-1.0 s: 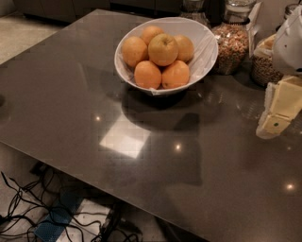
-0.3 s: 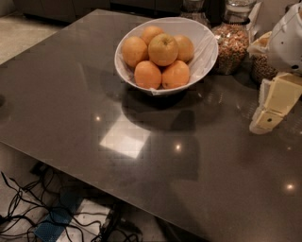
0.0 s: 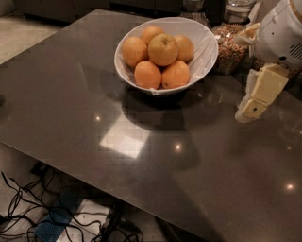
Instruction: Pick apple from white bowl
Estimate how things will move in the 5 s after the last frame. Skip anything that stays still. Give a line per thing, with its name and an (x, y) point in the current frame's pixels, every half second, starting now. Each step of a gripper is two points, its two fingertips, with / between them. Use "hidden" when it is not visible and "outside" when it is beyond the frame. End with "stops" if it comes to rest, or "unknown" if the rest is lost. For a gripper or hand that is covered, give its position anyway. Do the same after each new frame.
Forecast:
robot gripper with cream fingers: (240, 118)/(235, 41) (230, 111)/(219, 34) (223, 110)/(214, 32) (202, 100)/(208, 31) (184, 84)/(204, 26) (180, 82)/(201, 25) (172, 78)/(193, 22) (164, 73)/(184, 21) (158, 69)/(177, 21) (156, 65)/(171, 28) (156, 66)/(170, 31)

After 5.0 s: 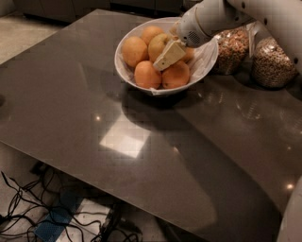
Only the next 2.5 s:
yellow-green round fruit: (163, 50) (163, 49) (163, 49) (166, 46) (174, 39) (184, 31)
robot gripper with cream fingers: (156, 66)/(170, 31) (155, 65)/(168, 34) (155, 64)/(167, 36) (158, 61)/(169, 34) (166, 55)/(178, 26) (175, 49)/(188, 18)

